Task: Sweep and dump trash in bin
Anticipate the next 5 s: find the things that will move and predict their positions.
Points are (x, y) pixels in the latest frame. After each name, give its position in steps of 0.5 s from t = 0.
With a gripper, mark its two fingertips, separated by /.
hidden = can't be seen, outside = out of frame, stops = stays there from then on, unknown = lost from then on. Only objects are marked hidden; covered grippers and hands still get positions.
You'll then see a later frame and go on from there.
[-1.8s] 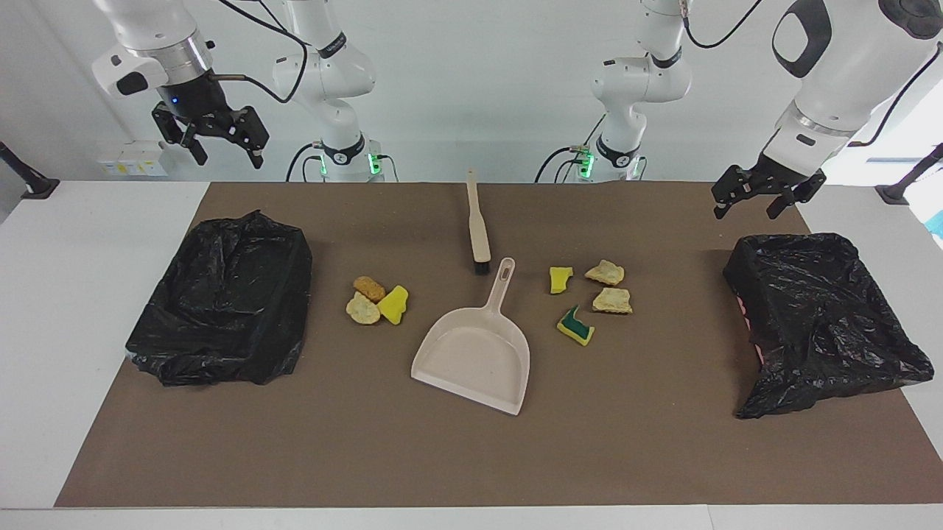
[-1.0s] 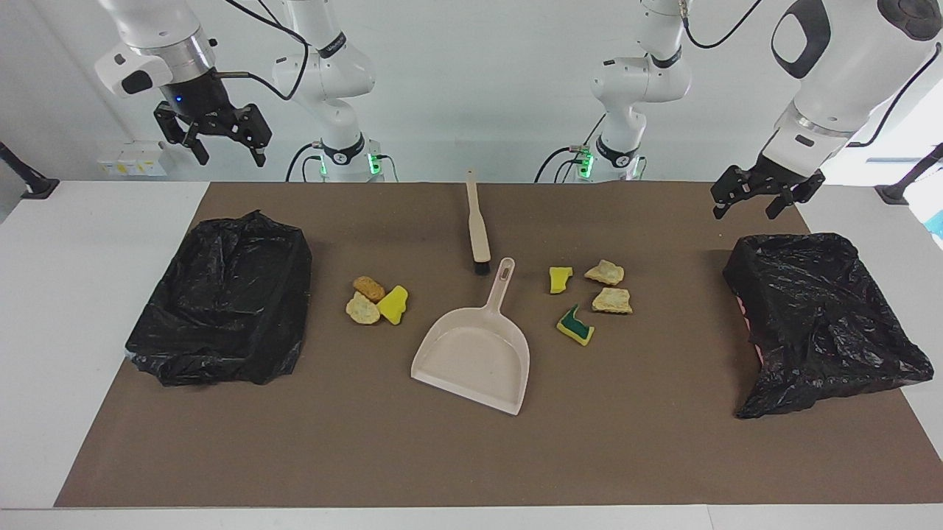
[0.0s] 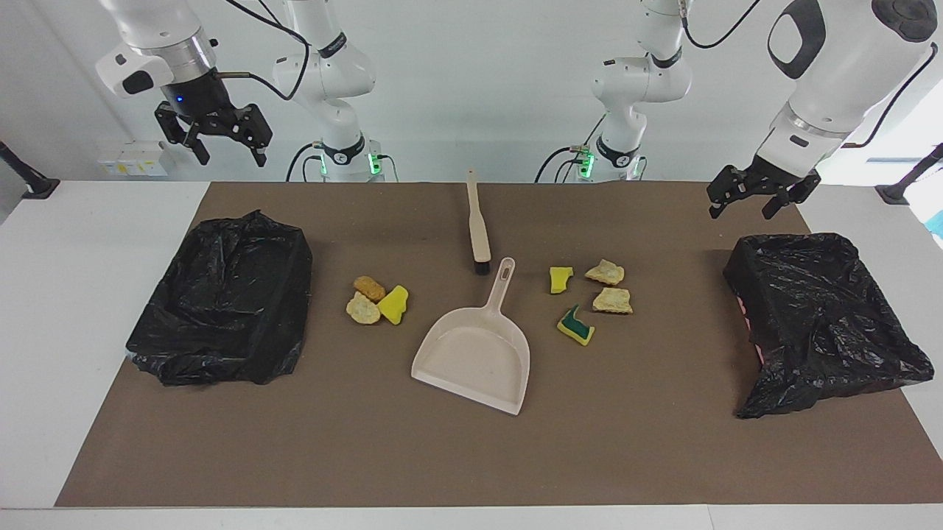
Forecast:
beige hand brush: (477, 228) (477, 228) (477, 228) (477, 228) (477, 228) (477, 228) (477, 228) (477, 228) (478, 228) (494, 227) (535, 233)
robot's left gripper: (716, 214)/(765, 214) (702, 213)/(752, 214) (640, 202)/(688, 206) (571, 188)/(617, 190) (525, 186)/(567, 190) (487, 202)/(525, 203) (462, 201)/(498, 202) (457, 198)/(491, 198) (463, 204)/(486, 204) (484, 206)/(493, 205) (518, 207)/(528, 204)

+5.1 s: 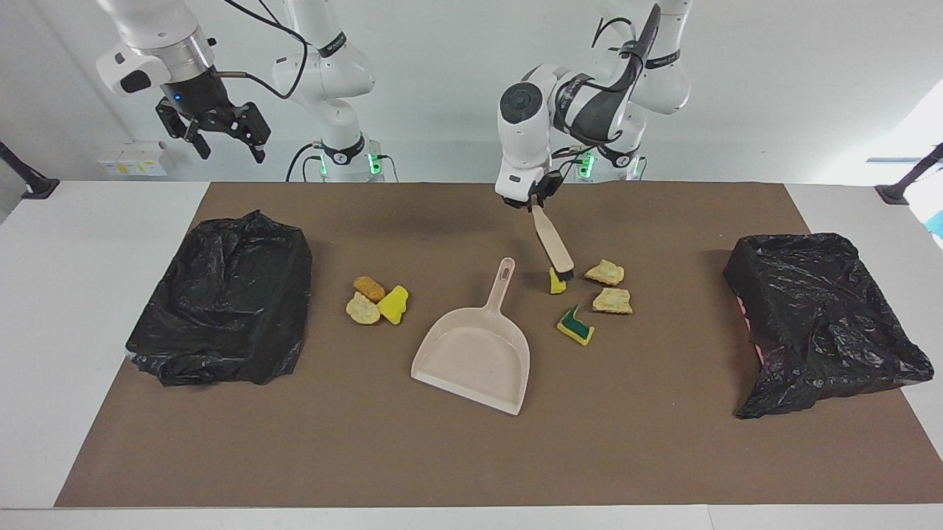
beige hand brush: (547, 236) (610, 250) (648, 256) (626, 254) (613, 261) (617, 262) (619, 264) (619, 264) (617, 265) (614, 267) (605, 267)
beige dustpan: (476, 347) (476, 347) (476, 347) (476, 347) (476, 347) (478, 347) (480, 331) (474, 292) (469, 274) (478, 273) (491, 275)
pale triangular bread-like scrap: (604, 272) (604, 272) (604, 272) (604, 272) (589, 278) (589, 278) (589, 278) (589, 278) (588, 278) (587, 278) (578, 276)
pale squarish bread-like scrap: (611, 300) (611, 300) (611, 300) (611, 300) (604, 306) (604, 306) (604, 306) (604, 306) (602, 307) (598, 308) (590, 309)
robot's left gripper: (530, 210)/(539, 206) (581, 231)/(589, 224) (623, 243)/(630, 236) (601, 236)/(608, 230) (593, 242)/(601, 240) (600, 245)/(609, 242) (599, 245)/(608, 243) (599, 245)/(608, 243) (599, 245)/(608, 243) (599, 246)/(608, 245) (590, 244)/(599, 243)
robot's right gripper: (209, 156)/(260, 160) (302, 207)/(349, 214) (411, 269)/(451, 281) (464, 282)/(503, 292) (477, 286)/(515, 295) (487, 289)/(508, 294) (483, 283)/(496, 282) (422, 235)/(433, 227) (403, 253)/(409, 242) (429, 258)/(432, 246) (437, 259)/(441, 248)

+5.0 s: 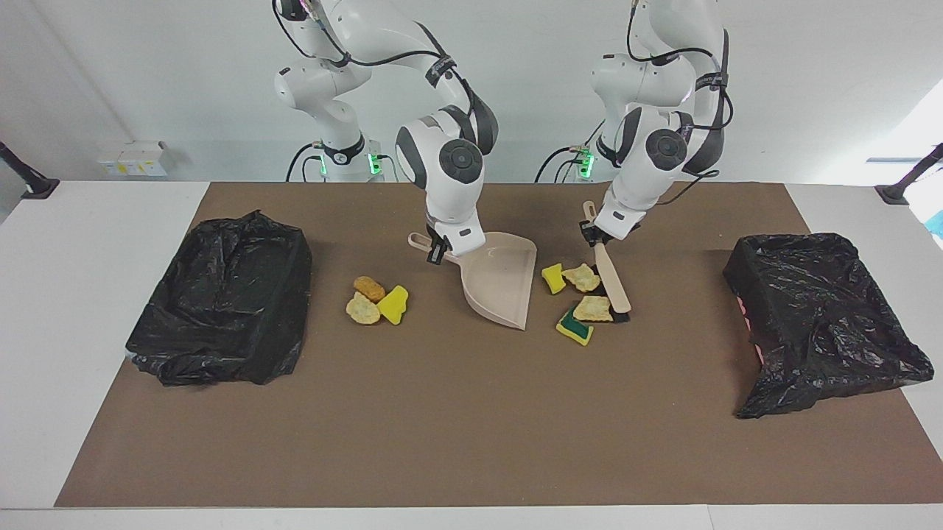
beige hand brush: (607, 268) (549, 255) (528, 245) (576, 267) (592, 312) (552, 285) (532, 263) (545, 250) (568, 255) (566, 255) (535, 239)
beige dustpan: (491, 275) (491, 275) (491, 275) (491, 281) (495, 283) (495, 283) (495, 283) (494, 284) (463, 276) (380, 258) (249, 241)
small yellow sponge piece: (553, 277) (514, 263) (491, 255) (498, 268) (501, 269) (501, 266) (488, 267) (482, 269) (451, 259) (371, 241) (245, 225)
green and yellow sponge: (575, 327) (545, 334) (545, 336) (550, 350) (549, 350) (521, 334) (504, 320) (501, 319) (466, 313) (377, 300) (248, 283)
pale triangular bread-like scrap: (581, 277) (532, 263) (508, 259) (520, 267) (527, 269) (526, 268) (511, 262) (508, 262) (482, 253) (406, 238) (283, 223)
pale squarish bread-like scrap: (592, 309) (536, 308) (532, 312) (541, 321) (540, 321) (507, 298) (490, 289) (490, 292) (457, 284) (370, 267) (238, 250)
robot's left gripper: (591, 245)/(600, 243) (539, 227)/(549, 227) (521, 217)/(531, 218) (566, 235)/(576, 236) (589, 281)/(600, 283) (562, 262)/(572, 266) (532, 230)/(542, 234) (556, 220)/(565, 223) (581, 220)/(592, 223) (565, 231)/(576, 231) (524, 211)/(533, 210)
robot's right gripper: (437, 259)/(441, 248) (437, 259)/(442, 248) (438, 259)/(442, 248) (439, 258)/(444, 247) (442, 254)/(449, 245) (442, 254)/(449, 245) (442, 254)/(449, 245) (442, 254)/(448, 245) (417, 242)/(426, 233) (331, 214)/(343, 204) (189, 203)/(203, 193)

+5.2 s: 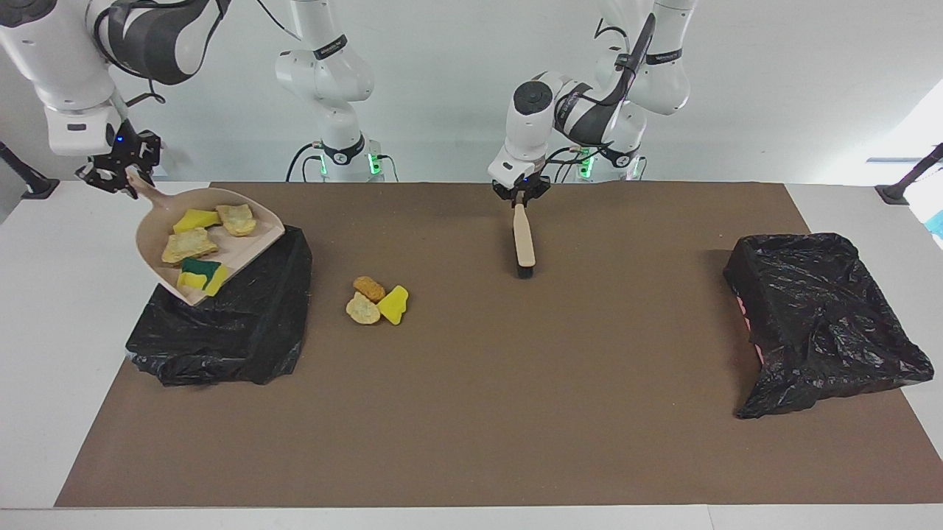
beige dustpan: (199, 237) (175, 244) (178, 241) (172, 240) (153, 237) (145, 229) (174, 211) (272, 224) (356, 261) (445, 318) (495, 362)
small yellow sponge piece: (196, 221) (174, 228) (195, 234) (200, 234) (193, 242) (211, 249) (228, 250) hidden (245, 256) stops
green and yellow sponge: (202, 277) (192, 281) (248, 272) (258, 261) (255, 258) (267, 261) (265, 261) hidden (261, 258) stops
pale triangular bread-like scrap: (236, 219) (215, 228) (225, 225) (218, 220) (223, 239) (231, 244) stops
pale squarish bread-like scrap: (189, 244) (173, 255) (223, 258) (243, 256) (231, 267) stops
robot's left gripper: (513, 206)/(523, 206) (511, 212)/(536, 210) (554, 243)/(591, 241) (617, 265)/(657, 265) (665, 252)/(708, 253) (707, 227)/(753, 227) (717, 223)/(764, 224) (718, 221)/(766, 222) stops
robot's right gripper: (138, 196)/(152, 187) (100, 203)/(113, 194) (103, 211)/(112, 199) (99, 215)/(105, 201) (79, 208)/(85, 194) (71, 197)/(76, 183) (99, 170)/(106, 156) (206, 175)/(216, 165) (312, 196)/(327, 191) (432, 256)/(447, 255) (509, 301)/(524, 303)

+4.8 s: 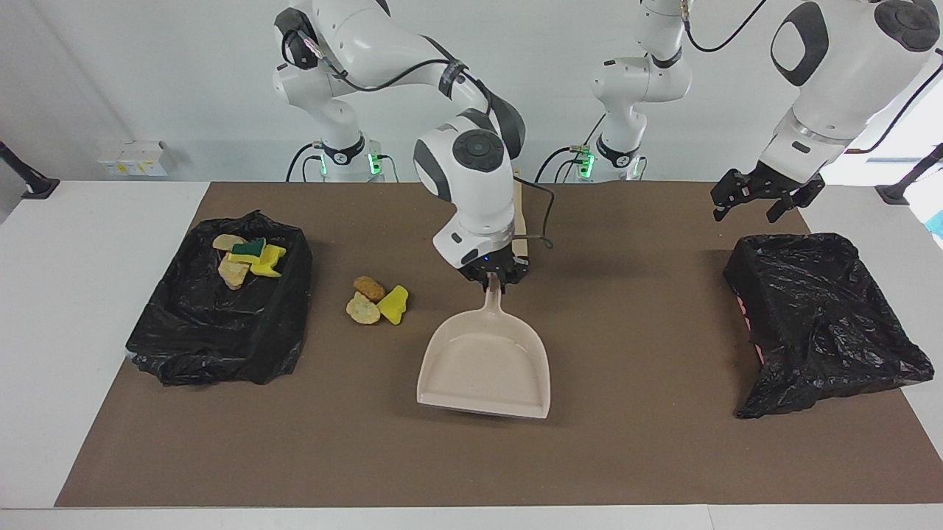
beige hand brush: (517, 230) hidden hidden (517, 230) (517, 230) (517, 230) (517, 230) (511, 227) (472, 225) (400, 236) (371, 253)
beige dustpan: (485, 355) (514, 375) stops
robot's left gripper: (720, 217)/(770, 217) (720, 217)/(770, 218) (720, 217)/(769, 218) (720, 217)/(769, 218) (720, 217)/(769, 218) (713, 229)/(762, 231) (641, 260)/(689, 262) (557, 304)/(601, 305) (524, 305)/(567, 309) (495, 311)/(536, 313) (495, 314)/(533, 314)
robot's right gripper: (488, 290)/(503, 291) (513, 313)/(526, 314) (514, 316)/(528, 317) (506, 270)/(549, 269) (502, 190)/(543, 186) (498, 187)/(533, 183) (498, 196)/(529, 193) (509, 195)/(519, 194) (478, 180)/(487, 181) (401, 192)/(412, 193) (337, 226)/(349, 227)

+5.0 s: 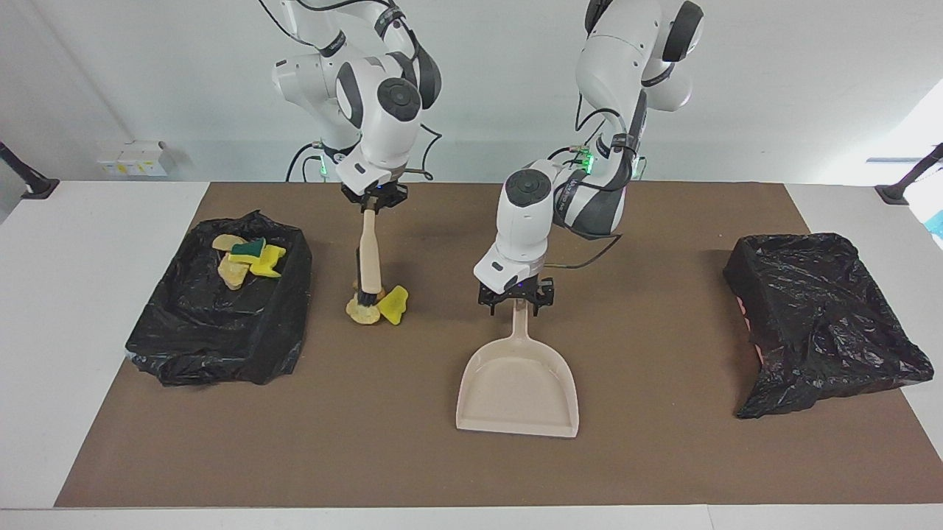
beige hand brush: (368, 255) (351, 275) (371, 271) (359, 256) (351, 253) (369, 261) (395, 261) (428, 261) (471, 256) (484, 250) (431, 270)
beige dustpan: (519, 375) (528, 380) (565, 383) (605, 390) (607, 388) (581, 369) (560, 338) (539, 310) (525, 295) (521, 292) (513, 292)
brown nugget: (370, 287) (373, 287) (394, 284) (400, 284) (398, 284) (404, 285) (419, 288) (444, 291) (485, 293) (509, 293) (514, 293)
yellow sponge wedge: (393, 305) (395, 305) (416, 301) (424, 299) (424, 299) (429, 300) (441, 302) (462, 309) (486, 315) (495, 315) (494, 316)
pale round bread-like scrap: (362, 309) (367, 309) (389, 308) (396, 308) (395, 308) (400, 309) (410, 312) (423, 317) stops
robot's left gripper: (495, 314)/(533, 314) (513, 320)/(528, 319) (566, 320)/(581, 320) (614, 325)/(629, 326) (625, 324)/(640, 329) (629, 320)/(641, 331) (623, 311)/(628, 324) (589, 288)/(592, 300) (576, 280)/(577, 291) (568, 276)/(571, 286) (562, 272)/(566, 282)
robot's right gripper: (335, 228)/(346, 229) (345, 233)/(356, 233) (379, 228)/(389, 229) (353, 204)/(364, 206) (348, 208)/(358, 209) (369, 218)/(379, 219) (396, 221)/(406, 222) (427, 224)/(437, 224) (485, 219)/(495, 220) (459, 201)/(470, 201) (366, 232)/(377, 230)

